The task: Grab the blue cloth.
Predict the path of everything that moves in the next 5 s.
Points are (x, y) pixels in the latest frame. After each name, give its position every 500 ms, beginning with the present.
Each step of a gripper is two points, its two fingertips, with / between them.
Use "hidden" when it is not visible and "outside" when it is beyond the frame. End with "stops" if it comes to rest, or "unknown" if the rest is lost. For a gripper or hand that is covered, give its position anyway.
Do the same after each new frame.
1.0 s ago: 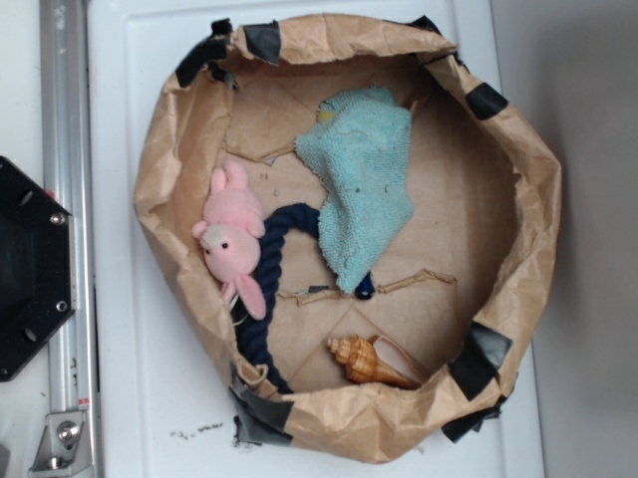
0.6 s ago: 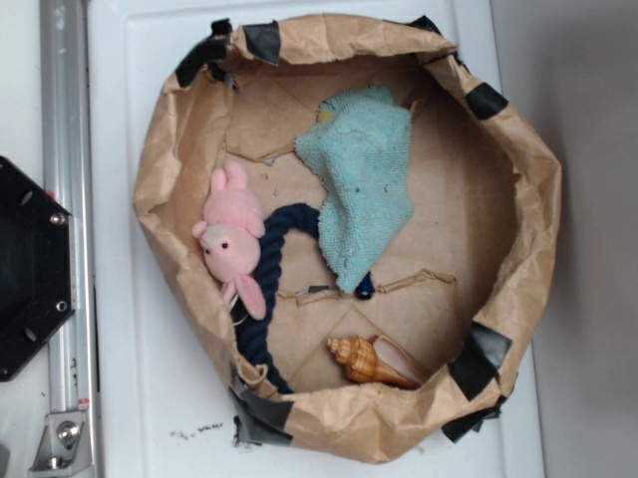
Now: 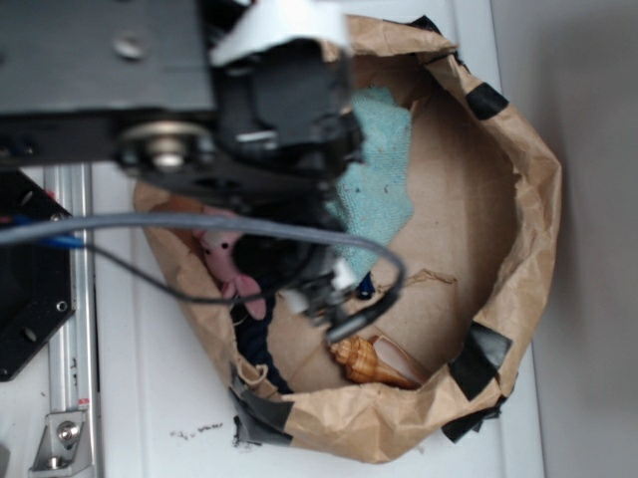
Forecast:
robot's right gripper: (260, 161)/(318, 269) (319, 159)/(374, 243) (349, 161)/(387, 240) (358, 157)/(383, 205) (364, 160)/(376, 183) (362, 112)/(374, 136) (378, 106)/(395, 136) (368, 183)/(382, 262) (365, 188)/(358, 283) (370, 235)/(358, 323) (379, 231)/(374, 288)

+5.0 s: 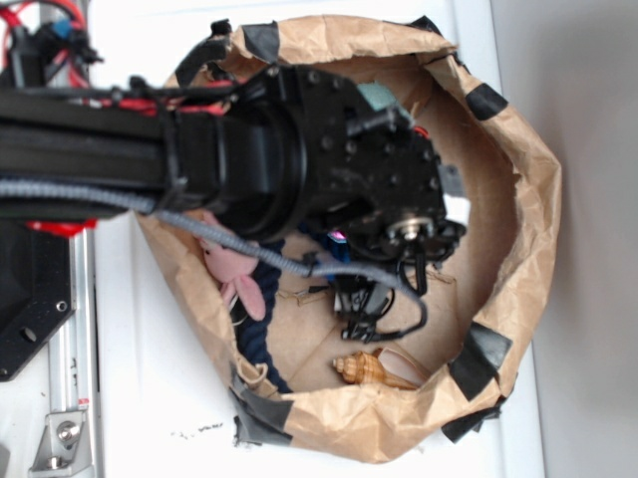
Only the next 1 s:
light blue cloth: (364, 179) (359, 164) (334, 164)
robot's right gripper: (379, 231)/(374, 288) (385, 200)/(386, 238) (361, 198)/(364, 245)

